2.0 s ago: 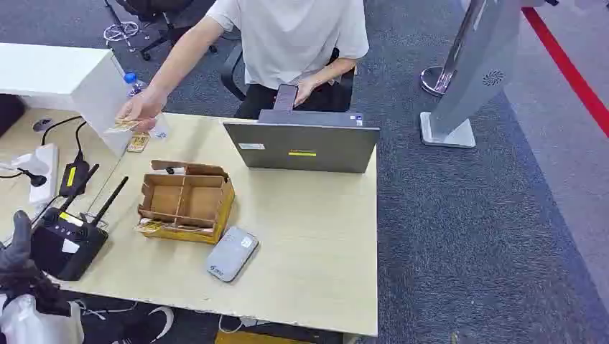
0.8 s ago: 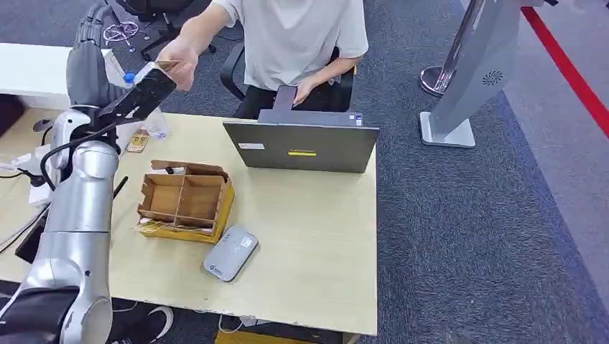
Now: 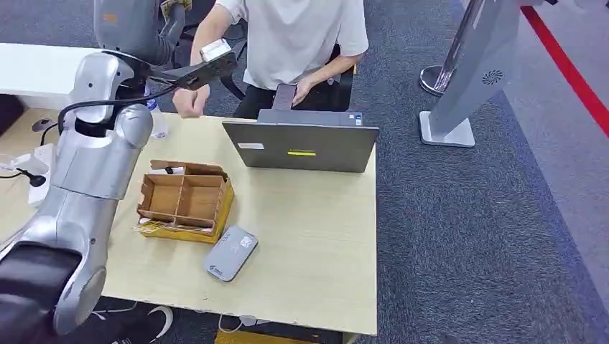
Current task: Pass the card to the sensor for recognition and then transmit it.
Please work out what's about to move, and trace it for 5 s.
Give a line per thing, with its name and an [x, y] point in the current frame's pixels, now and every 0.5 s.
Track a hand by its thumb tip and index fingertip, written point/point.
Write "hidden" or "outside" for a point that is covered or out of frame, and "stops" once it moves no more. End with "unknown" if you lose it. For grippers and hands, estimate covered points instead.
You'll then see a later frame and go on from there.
yellow printed card: [174, 5] [195, 72] hidden hidden hidden [167, 69] [142, 35] [168, 99] [198, 144] [211, 150] [216, 152]
left robot hand: [178, 7]/[167, 2] [186, 78]/[185, 61] [205, 138]/[204, 122] [224, 197]/[224, 182] [240, 233]/[241, 220] [184, 103]/[172, 93] [143, 39]/[133, 27] [156, 60]/[132, 9] [181, 136]/[171, 75] [189, 197]/[197, 144] [185, 232]/[201, 180]
human hand on the left: [182, 105]/[186, 115] [190, 139]/[193, 148] [196, 142]/[195, 150] [201, 146]/[196, 151] [206, 149]/[197, 153] [192, 141]/[183, 147] [151, 52]/[139, 59] [176, 101]/[165, 104] [203, 140]/[194, 145] [214, 144]/[203, 152] [221, 146]/[206, 155]
human hand on the right: [292, 103]/[283, 99] [288, 93]/[293, 107] [289, 93]/[295, 107] [290, 94]/[297, 106] [292, 94]/[298, 105] [296, 97]/[298, 106] [295, 97]/[296, 106] stops

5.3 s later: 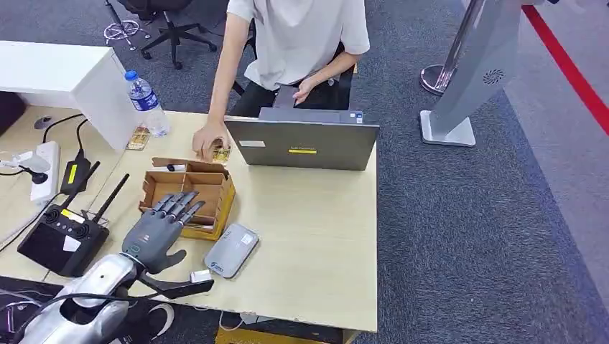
yellow printed card: hidden hidden [180, 227] [180, 227] [180, 227] [177, 225] [173, 204] [159, 124] [149, 61] [166, 95] [182, 129]
left robot hand: [184, 253]/[203, 202] [193, 251]/[208, 201] [189, 245]/[197, 193] [181, 239]/[181, 187] [171, 231]/[175, 220] [167, 224]/[171, 211] [158, 199]/[162, 188] [138, 119]/[143, 109] [125, 44]/[128, 31] outside outside
human hand on the left: [226, 146]/[208, 158] [227, 148]/[208, 158] [226, 149]/[208, 159] [226, 149]/[208, 160] [226, 150]/[208, 160] [226, 150]/[209, 160] [207, 144]/[201, 155] [155, 87]/[166, 109] [129, 31]/[137, 67] [157, 77]/[155, 101] [184, 122]/[172, 135]

